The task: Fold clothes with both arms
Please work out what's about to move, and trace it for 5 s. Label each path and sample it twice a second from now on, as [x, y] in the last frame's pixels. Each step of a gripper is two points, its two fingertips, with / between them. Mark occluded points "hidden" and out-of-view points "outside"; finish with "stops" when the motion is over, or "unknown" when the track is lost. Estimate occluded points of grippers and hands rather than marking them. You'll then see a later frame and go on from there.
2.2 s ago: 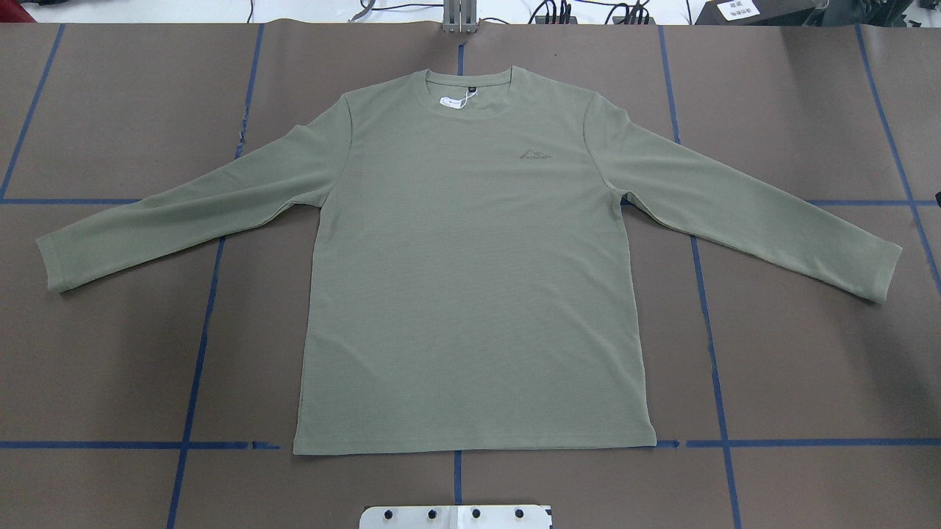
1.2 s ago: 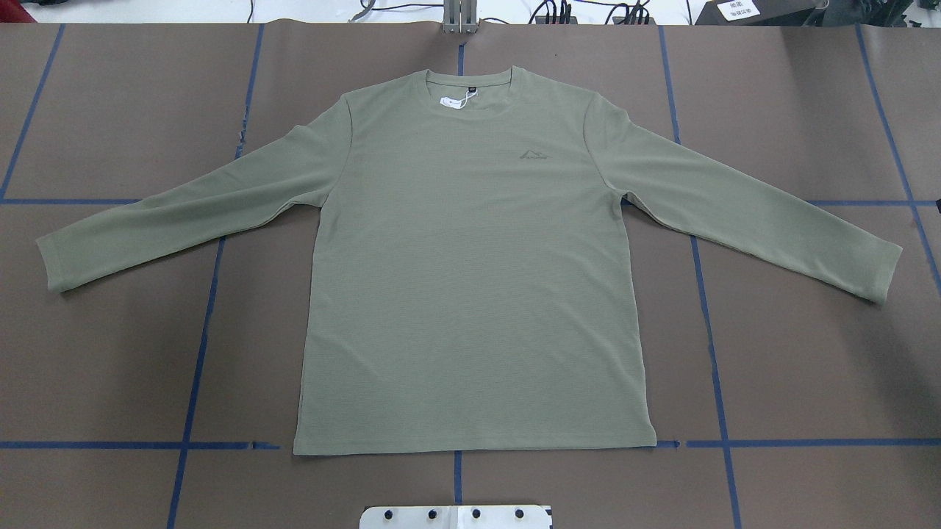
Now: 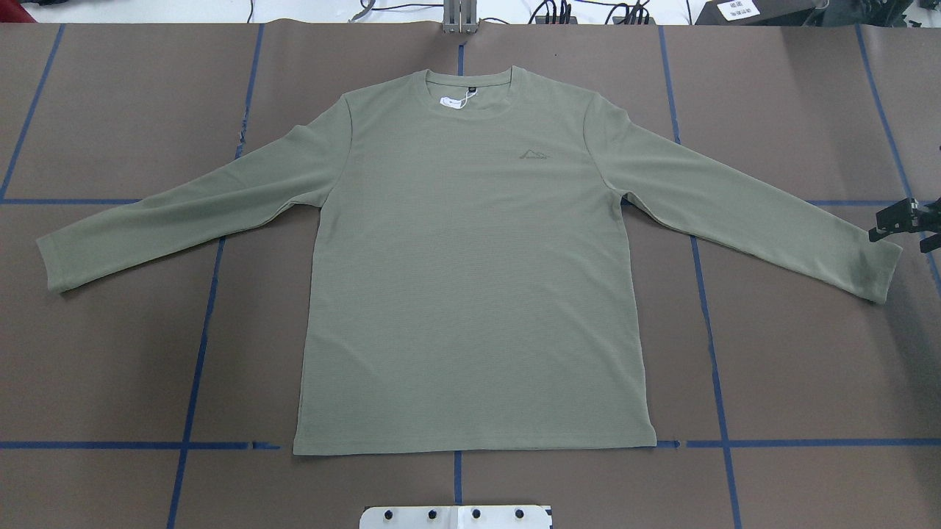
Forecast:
green long-sleeve shirt: [469, 260] [469, 260] [469, 260] [469, 260] [464, 260] [453, 260] [441, 260] [432, 260] stops
robot's right gripper: [872, 237]/[920, 247] [879, 247]/[922, 257] [888, 253]/[904, 256] [883, 243]/[884, 243] [837, 216]/[838, 216] [663, 184]/[665, 185] [459, 149]/[461, 150] [348, 159]/[349, 160] [324, 169]/[325, 170] [314, 159]/[316, 161] [303, 146]/[320, 156]

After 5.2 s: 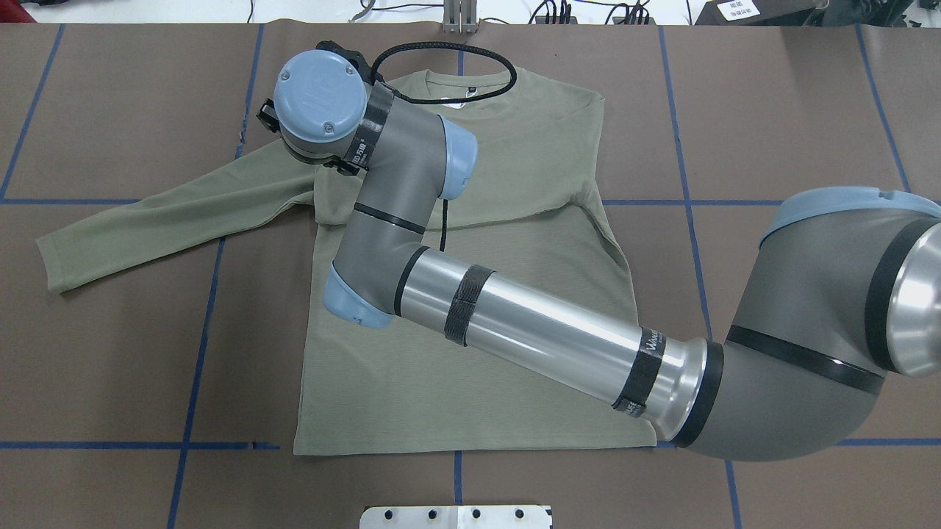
green long-sleeve shirt: [432, 260] [432, 260] [432, 260] [432, 260] [432, 260] [432, 260] [432, 260] [432, 260] [438, 261] [450, 262] [462, 264]
robot's left gripper: outside outside outside/[17, 213] outside/[37, 233] [18, 236]/[56, 239] [27, 244]/[59, 246] [31, 247]/[57, 249] [48, 247]/[50, 247] [89, 232]/[89, 232] [219, 189]/[220, 189] [419, 157]/[420, 156]
robot's right gripper: [288, 138]/[322, 159] [328, 110]/[382, 147] [475, 98]/[524, 135] [537, 94]/[585, 129] [545, 98]/[593, 133] [547, 102]/[595, 136] [551, 102]/[599, 137] [572, 108]/[621, 139] [616, 113]/[665, 142] [711, 138]/[761, 157] [754, 160]/[806, 175]

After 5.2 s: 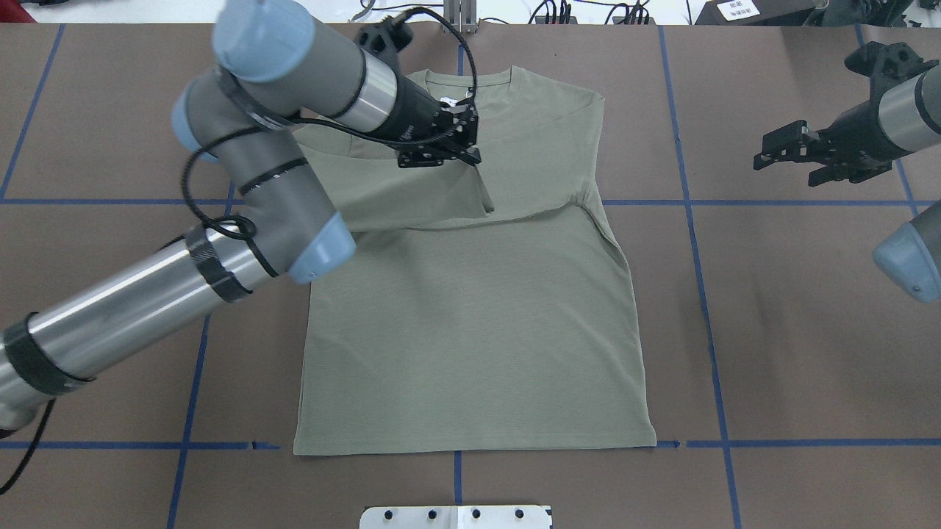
robot's left gripper: [483, 158]/[483, 158] [567, 142]/[568, 141] [585, 161]/[586, 160] [582, 180]/[605, 165] [543, 189]/[578, 165] [443, 241]/[476, 223] [399, 264]/[434, 247] [390, 267]/[428, 249] stops
robot's right gripper: [756, 165]/[807, 180] [759, 170]/[810, 185] [760, 171]/[811, 186] [759, 170]/[810, 186] [732, 171]/[783, 188] [667, 219]/[717, 243] [615, 325]/[664, 356] [613, 385]/[663, 415] [623, 408]/[670, 438] [633, 419]/[677, 445] [631, 423]/[669, 446]

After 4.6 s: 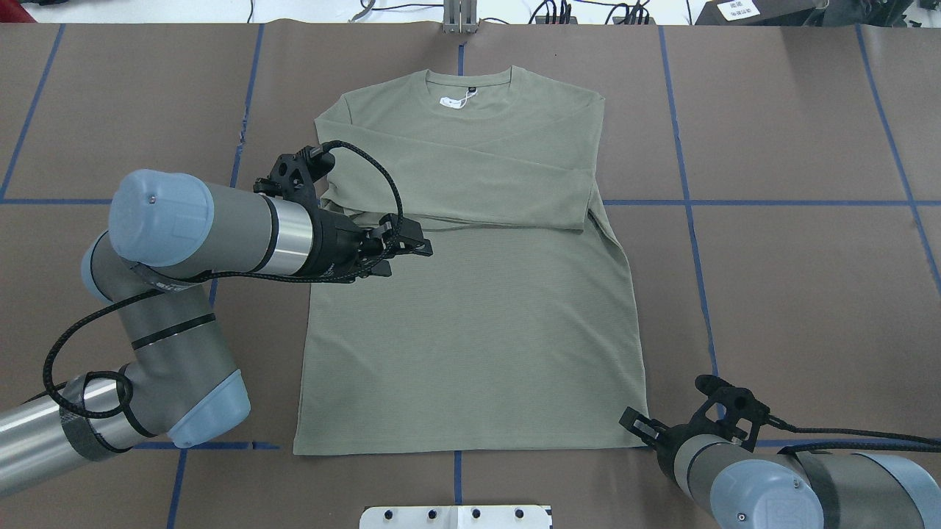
robot's left gripper: [392, 267]/[430, 249] [391, 267]/[429, 248] [391, 266]/[429, 247] [391, 264]/[429, 245] [391, 263]/[429, 244] [366, 285]/[404, 263] [306, 397]/[347, 375] [279, 451]/[319, 429] [282, 457]/[317, 437] [290, 456]/[311, 444] [305, 450]/[306, 449]
robot's right gripper: [634, 420]/[676, 446] [630, 423]/[667, 446] [631, 425]/[665, 445] [637, 430]/[657, 442] [645, 443]/[647, 444] [642, 445]/[644, 446] stops

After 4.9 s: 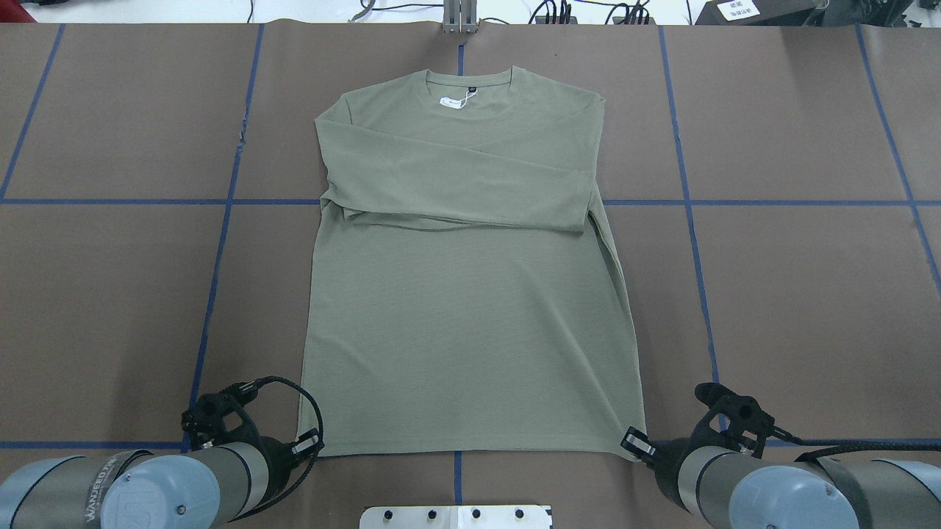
green long-sleeve shirt: [470, 266] [469, 270] [465, 318] [465, 299] [466, 260] [468, 235] [468, 223] [467, 218] stops
robot's left gripper: [304, 451]/[305, 450] [301, 457]/[302, 456] [290, 516]/[291, 515] [289, 439]/[290, 438] [303, 310]/[304, 309] [303, 200]/[304, 200] [311, 159]/[312, 158] [319, 145]/[320, 144] [311, 142]/[312, 142] [306, 141]/[306, 141] [299, 142]/[314, 136]
robot's right gripper: [642, 451]/[643, 452] [633, 472]/[635, 473] [632, 522]/[635, 524] [649, 437]/[651, 438] [633, 313]/[635, 314] [635, 212]/[636, 213] [625, 161]/[627, 162] [618, 147]/[619, 148] [616, 141]/[617, 142] [609, 137]/[611, 138] [594, 128]/[612, 137]

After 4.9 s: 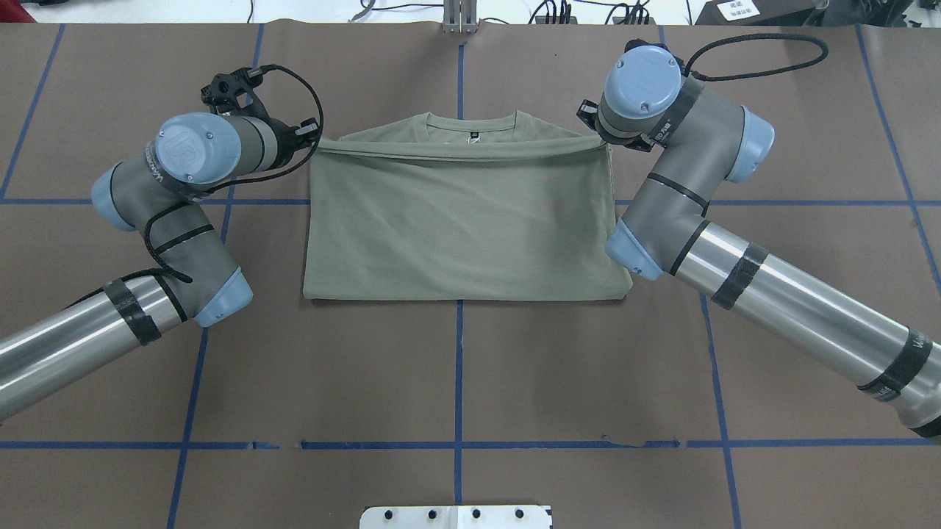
robot's left gripper: [301, 142]/[312, 137] [299, 134]/[316, 128] [298, 136]/[315, 129] [300, 134]/[318, 127] [297, 135]/[314, 128] [288, 139]/[306, 132] [285, 140]/[303, 133] [283, 141]/[300, 134] stops
robot's right gripper: [598, 130]/[613, 138] [592, 161]/[621, 179] [607, 248]/[639, 273] [614, 280]/[645, 306] [615, 288]/[639, 308] [621, 294]/[622, 295] [622, 290]/[622, 290] [613, 281]/[636, 300] [611, 280]/[641, 305] [613, 282]/[640, 305] [620, 287]/[622, 289]

